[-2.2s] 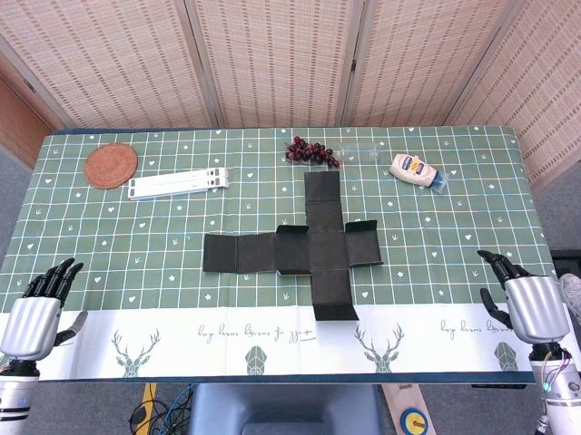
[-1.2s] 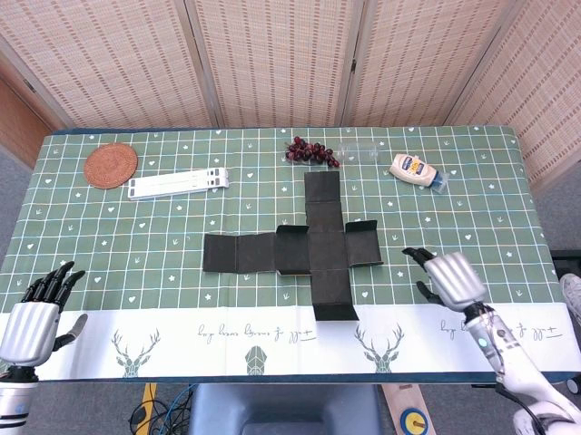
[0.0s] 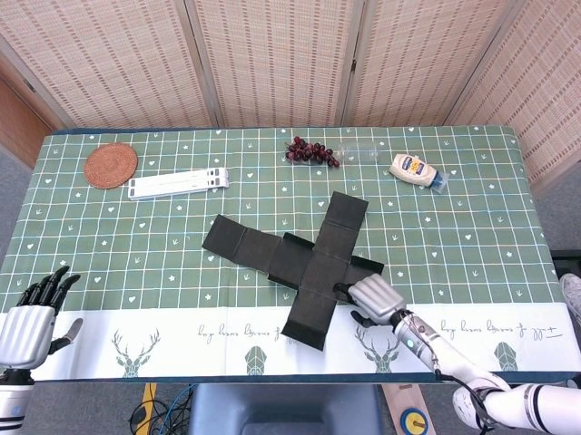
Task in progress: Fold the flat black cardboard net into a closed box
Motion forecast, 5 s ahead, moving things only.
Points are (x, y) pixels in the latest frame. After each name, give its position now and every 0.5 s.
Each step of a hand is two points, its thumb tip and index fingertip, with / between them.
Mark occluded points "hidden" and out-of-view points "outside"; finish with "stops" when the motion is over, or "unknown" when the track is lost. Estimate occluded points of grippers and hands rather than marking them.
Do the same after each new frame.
black cardboard box net: (303, 265) (304, 266) (304, 266) (312, 255) (324, 244) (332, 237) (332, 237) (326, 240) (293, 250) (281, 253) (280, 253)
left robot hand: (82, 319)/(80, 275) (82, 319)/(81, 275) (74, 323)/(73, 279) (71, 326)/(69, 282) (72, 326)/(69, 283) (78, 323)/(76, 281) (87, 321)/(87, 278) (87, 322)/(87, 279) (84, 324)/(84, 282) (82, 325)/(81, 283) (79, 327)/(77, 284)
right robot hand: (353, 313)/(334, 287) (324, 315)/(293, 285) (277, 306)/(252, 290) (280, 276)/(259, 257) (292, 257)/(273, 235) (336, 252)/(320, 229) (393, 265)/(379, 246) (383, 284)/(368, 269) (327, 311)/(310, 295) (303, 298)/(281, 276) (292, 271)/(267, 244)

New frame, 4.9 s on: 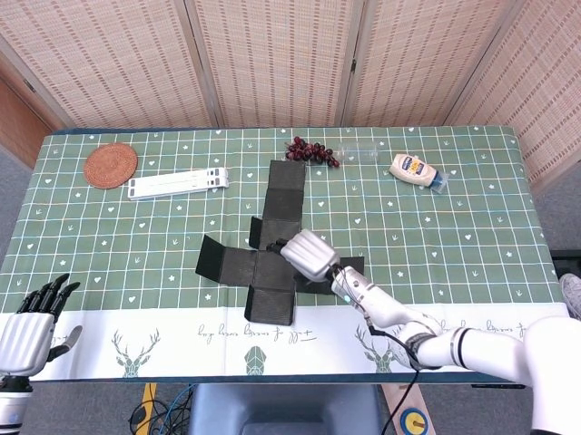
black cardboard box net: (280, 253) (280, 253) (280, 253) (280, 253) (279, 252) (278, 253) (286, 274) (296, 282) (296, 280) (297, 263) (287, 264)
right robot hand: (294, 275)/(268, 247) (285, 253)/(265, 229) (286, 249)/(267, 227) (288, 250)/(271, 229) (290, 251)/(278, 233) (290, 258)/(285, 240) (302, 275)/(298, 256) (320, 284)/(312, 263) (320, 285)/(311, 264) (315, 285)/(303, 265) (309, 279)/(295, 261)

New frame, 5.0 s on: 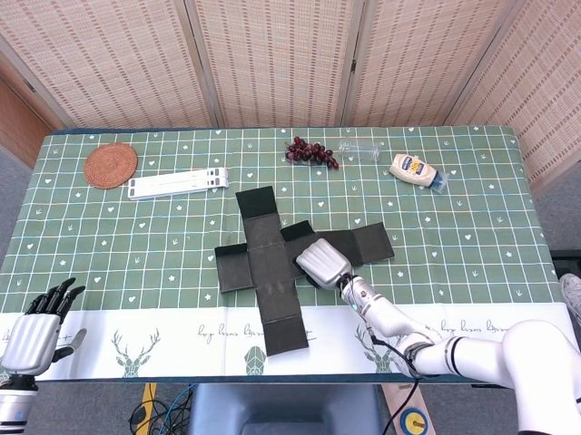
left robot hand: (85, 329)/(85, 287) (88, 328)/(88, 286) (92, 325)/(93, 284) (94, 326)/(95, 283) (93, 327)/(95, 284) (93, 327)/(93, 285) (92, 328)/(93, 286) (92, 328)/(93, 286) (94, 325)/(96, 284) (139, 298)/(144, 274) (192, 290)/(210, 247)
right robot hand: (309, 279)/(295, 261) (318, 272)/(304, 253) (332, 271)/(304, 227) (344, 261)/(318, 218) (345, 257)/(319, 216) (343, 256)/(317, 218) (341, 254)/(317, 219) (339, 253)/(316, 220) (334, 253)/(313, 218) (338, 262)/(313, 223) (341, 265)/(316, 224)

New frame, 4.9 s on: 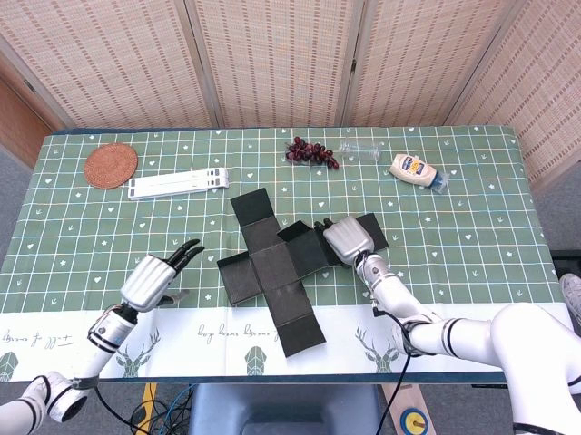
black cardboard box net: (289, 264) (289, 265) (293, 264) (294, 264) (291, 261) (289, 263) (288, 268) (285, 270) (284, 272) (281, 275) (281, 277)
left robot hand: (187, 292)/(203, 247) (211, 285)/(235, 247) (221, 282)/(250, 243) (223, 283)/(251, 240) (235, 286)/(252, 237) (240, 289)/(252, 233) (249, 291)/(249, 237) (255, 294)/(244, 260) (257, 300)/(257, 248) (260, 305)/(259, 250) (262, 308)/(258, 256)
right robot hand: (341, 265)/(316, 224) (340, 266)/(315, 226) (340, 266)/(315, 225) (340, 267)/(316, 226) (338, 267)/(313, 227) (333, 265)/(306, 226) (323, 262)/(298, 227) (306, 263)/(281, 232) (294, 268)/(269, 241) (287, 272)/(263, 248) (282, 277)/(259, 255)

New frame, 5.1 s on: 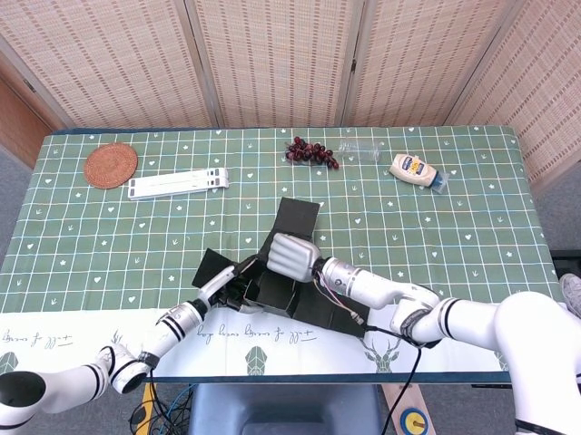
black cardboard box net: (281, 277) (283, 283) (283, 281) (278, 276) (268, 265) (251, 243) (237, 227) (231, 218) (230, 213) (233, 217) (239, 227)
left robot hand: (262, 309)/(258, 257) (263, 311)/(258, 262) (262, 308)/(255, 261) (260, 306)/(250, 260) (251, 299)/(239, 253) (229, 281)/(214, 238) (214, 266)/(196, 226) (207, 256)/(187, 219) (204, 251)/(183, 214) (209, 257)/(189, 219) (218, 269)/(199, 228)
right robot hand: (281, 278)/(259, 256) (277, 282)/(258, 261) (275, 284)/(255, 261) (278, 284)/(247, 248) (285, 272)/(254, 228) (326, 265)/(303, 215) (340, 270)/(328, 212) (334, 271)/(336, 210) (338, 277)/(339, 218) (327, 282)/(328, 231) (306, 283)/(313, 241)

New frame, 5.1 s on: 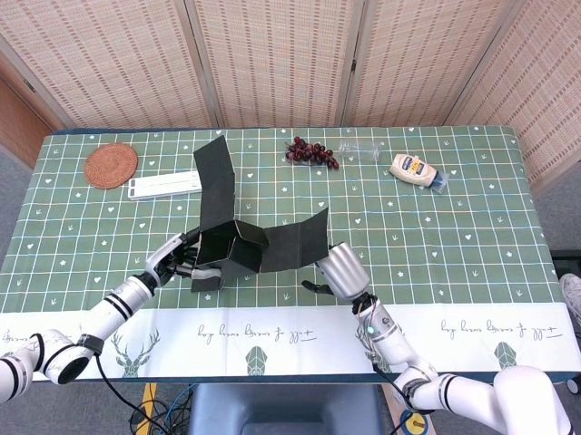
black cardboard box net: (241, 228) (238, 232) (238, 236) (243, 245) (251, 252) (256, 260) (259, 268) stops
left robot hand: (220, 272)/(201, 230) (225, 278)/(207, 234) (231, 285)/(217, 239) (235, 292)/(223, 245) (240, 299)/(230, 252) (246, 308)/(239, 259) (251, 315)/(247, 266) stops
right robot hand: (302, 283)/(310, 243) (301, 284)/(299, 237) (296, 284)/(278, 237) (284, 285)/(259, 243) (279, 288)/(251, 255) (276, 298)/(258, 276) (277, 305)/(264, 287) (277, 308)/(265, 292) (276, 309)/(265, 294) stops

